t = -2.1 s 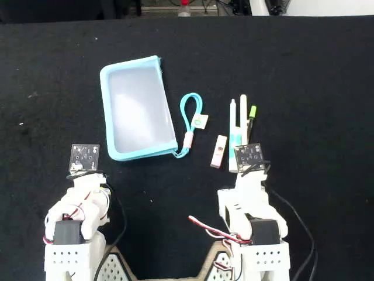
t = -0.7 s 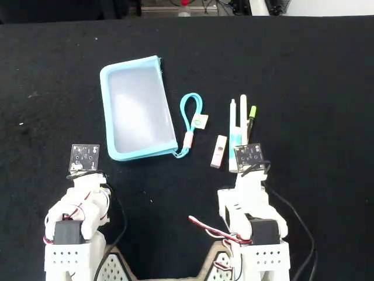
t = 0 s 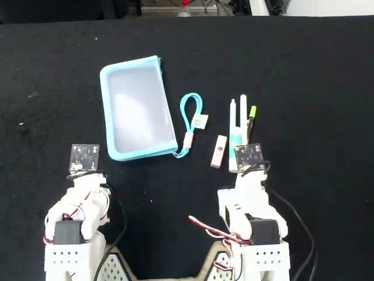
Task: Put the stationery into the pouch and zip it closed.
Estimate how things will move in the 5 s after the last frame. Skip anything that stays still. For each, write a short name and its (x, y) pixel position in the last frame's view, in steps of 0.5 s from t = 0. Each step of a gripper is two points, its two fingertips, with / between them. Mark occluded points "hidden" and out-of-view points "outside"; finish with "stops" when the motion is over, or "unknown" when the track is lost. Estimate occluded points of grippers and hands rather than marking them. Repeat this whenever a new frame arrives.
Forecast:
left gripper: (98, 187)/(93, 187) (98, 187)/(93, 187) (98, 187)/(93, 187) (98, 187)/(93, 187) (98, 187)/(93, 187) (98, 187)/(93, 187) (98, 187)/(93, 187) (99, 187)/(94, 187) (99, 185)/(95, 185) (87, 168)/(83, 168) (50, 132)/(46, 133)

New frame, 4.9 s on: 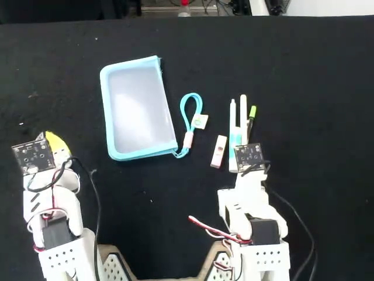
left gripper: (47, 132)/(43, 133) (62, 132)/(58, 132) (69, 143)/(64, 144) (70, 144)/(65, 145) (71, 146)/(67, 147) (75, 148)/(70, 149) (79, 152)/(74, 153) (81, 154)/(76, 155) (81, 154)/(76, 155) (83, 155)/(78, 156) (88, 160)/(83, 161)

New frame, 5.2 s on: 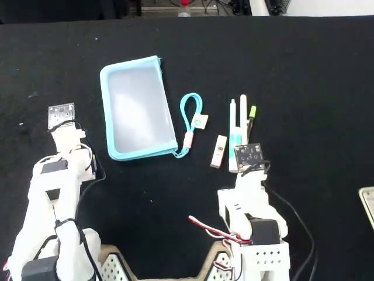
left gripper: (90, 162)/(85, 163) (90, 162)/(85, 163) (90, 162)/(85, 163) (90, 162)/(85, 163) (91, 161)/(85, 163) (91, 161)/(85, 163) (91, 161)/(85, 163) (91, 161)/(85, 163) (98, 152)/(89, 153) (111, 133)/(95, 134) (116, 128)/(95, 130)
right gripper: (235, 188)/(240, 187) (235, 188)/(240, 187) (235, 188)/(240, 187) (235, 188)/(240, 187) (236, 166)/(249, 166) (246, 151)/(258, 150) (256, 136)/(268, 136) (240, 133)/(252, 131) (219, 133)/(233, 131) (205, 135)/(220, 134) (194, 137)/(210, 136)

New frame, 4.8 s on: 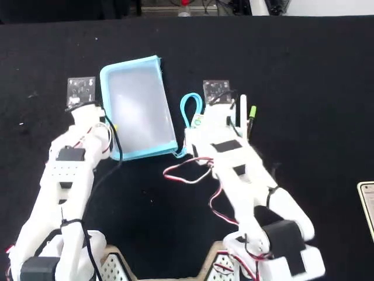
translucent pouch with blue trim: (138, 109) (138, 109) (138, 109) (146, 117) (151, 122) (151, 122) (151, 122) (151, 122) (151, 122) stops
left gripper: (116, 126)/(95, 127) (116, 131)/(96, 134) stops
right gripper: (198, 136)/(214, 135) (190, 139)/(205, 137) (191, 139)/(199, 138) (202, 151)/(208, 149) (204, 163)/(210, 158) (199, 169)/(208, 160) (197, 170)/(208, 160) (198, 169)/(206, 160) (199, 168)/(207, 160) (201, 168)/(208, 161) (203, 169)/(209, 162)

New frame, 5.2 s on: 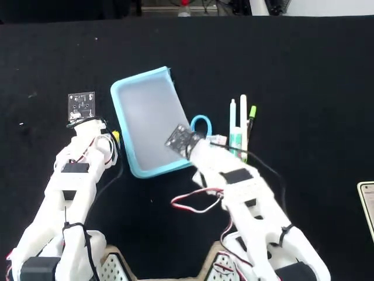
translucent pouch with blue trim: (154, 124) (152, 122) (150, 121) (149, 121) (149, 121) (147, 120) (146, 121) (146, 122) (146, 122) (147, 123) (149, 126)
left gripper: (116, 132)/(96, 135) (108, 132)/(88, 136) (102, 131)/(82, 136) stops
right gripper: (204, 169)/(210, 162) (197, 166)/(205, 157) (192, 166)/(200, 155) (193, 176)/(197, 163) (195, 178)/(196, 166) (193, 171)/(194, 163) (193, 173)/(195, 167) (193, 180)/(197, 173) (194, 186)/(200, 177) (198, 190)/(205, 181) (198, 188)/(207, 178)

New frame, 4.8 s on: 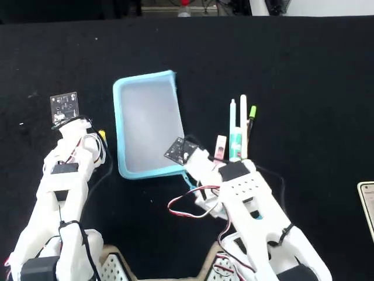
translucent pouch with blue trim: (149, 126) (149, 126) (149, 126) (149, 125) (145, 116) (134, 99) (125, 94) (127, 105) (129, 106) (126, 100) (130, 105)
left gripper: (102, 131)/(82, 136) (102, 131)/(82, 136) (102, 131)/(82, 136) (105, 132)/(85, 136) (118, 135)/(98, 137) (131, 143)/(111, 142) (133, 143)/(113, 143) (130, 144)/(110, 145) (132, 146)/(112, 147) (140, 147)/(120, 147) (137, 147)/(114, 148)
right gripper: (201, 190)/(210, 180) (195, 185)/(204, 173) (195, 192)/(205, 180) (191, 184)/(197, 175) (182, 161)/(187, 154) (160, 131)/(166, 124) (144, 119)/(150, 112) (146, 136)/(152, 129) (149, 136)/(155, 127) (147, 131)/(155, 121) (152, 150)/(160, 139)

